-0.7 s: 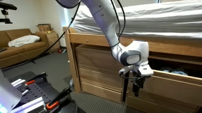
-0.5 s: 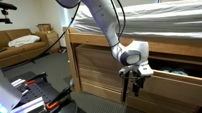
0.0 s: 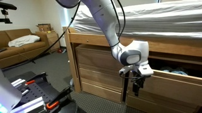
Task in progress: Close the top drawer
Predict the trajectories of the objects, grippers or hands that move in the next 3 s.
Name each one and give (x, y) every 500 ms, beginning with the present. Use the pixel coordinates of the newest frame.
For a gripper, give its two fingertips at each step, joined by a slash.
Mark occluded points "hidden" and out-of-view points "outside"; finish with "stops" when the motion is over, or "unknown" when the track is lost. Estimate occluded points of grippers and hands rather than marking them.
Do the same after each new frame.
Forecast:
wooden top drawer: (169, 83) (169, 83) (169, 83) (169, 83) (168, 77) (167, 75) (167, 73)
gripper: (137, 96)/(142, 88) (127, 106)/(131, 98) (128, 109)/(132, 100) (140, 87)/(142, 78) (141, 70)/(143, 61) (141, 71)/(143, 62) (135, 83)/(138, 74)

